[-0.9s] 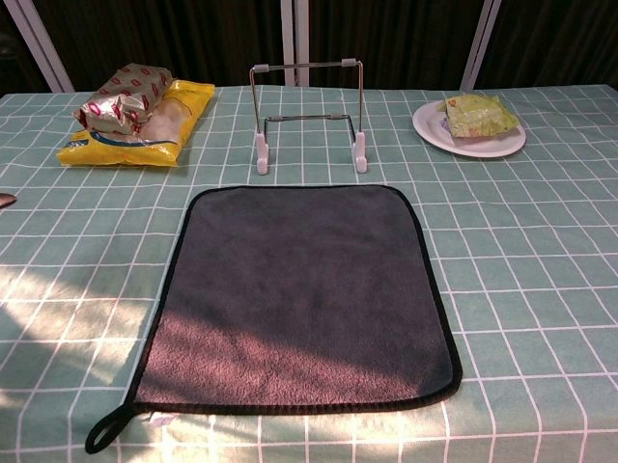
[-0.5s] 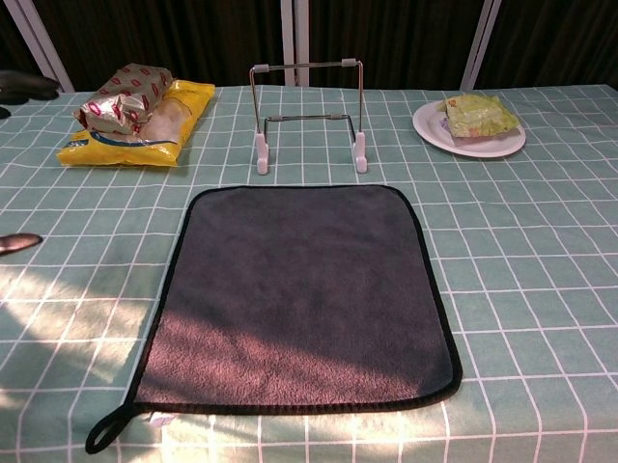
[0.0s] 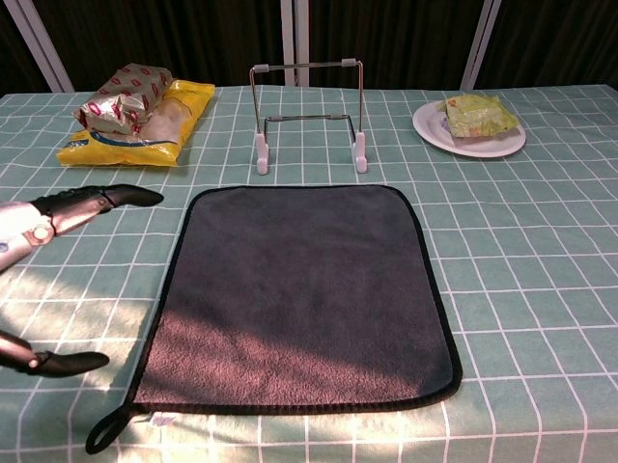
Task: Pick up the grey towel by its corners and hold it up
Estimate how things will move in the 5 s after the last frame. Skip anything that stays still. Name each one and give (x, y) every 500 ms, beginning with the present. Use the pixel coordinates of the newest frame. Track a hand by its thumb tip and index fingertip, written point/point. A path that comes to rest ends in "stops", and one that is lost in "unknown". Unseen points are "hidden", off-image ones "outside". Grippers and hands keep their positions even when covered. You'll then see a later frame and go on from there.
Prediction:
grey and blue towel: (297, 301) (297, 301) (297, 301) (297, 301) (297, 301) (299, 299) (303, 296) (304, 297) (304, 297) (315, 289) (324, 274)
left robot hand: (108, 360)/(163, 198) (152, 423)/(218, 263) (171, 433)/(235, 280) (174, 418)/(234, 280) (172, 412)/(231, 280) (173, 387)/(224, 290) (175, 346)/(202, 306) (170, 333)/(181, 320) (168, 335)/(175, 324) (196, 277)/(203, 265) (237, 199)/(244, 191)

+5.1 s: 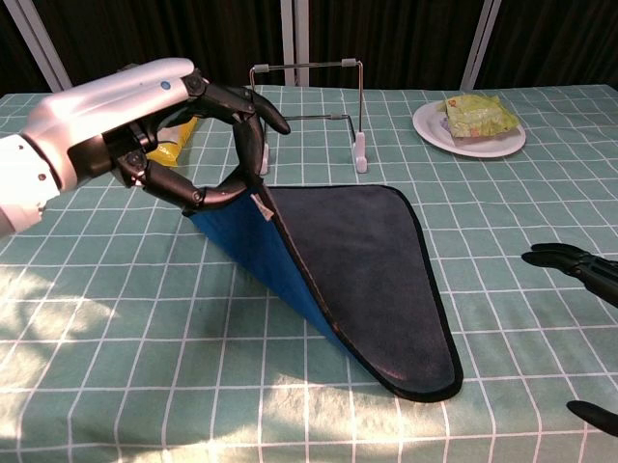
grey and blue towel: (325, 271) (321, 250) (317, 238) (316, 236) (315, 231) (321, 191) (322, 138) (313, 109) (307, 83) (310, 103) (307, 118)
left robot hand: (245, 183)/(252, 176) (256, 139)/(260, 132) (256, 116)/(260, 109) (252, 115)/(256, 108) (248, 113)/(252, 106) (220, 88)/(225, 79) (189, 64)/(195, 51) (180, 25)/(186, 12) outside outside outside
right robot hand: (568, 405)/(522, 257) (485, 398)/(452, 265) (438, 370)/(417, 277) (437, 350)/(431, 321) (452, 320)/(456, 308) (471, 191)/(476, 176) (462, 59)/(472, 43) outside outside outside outside

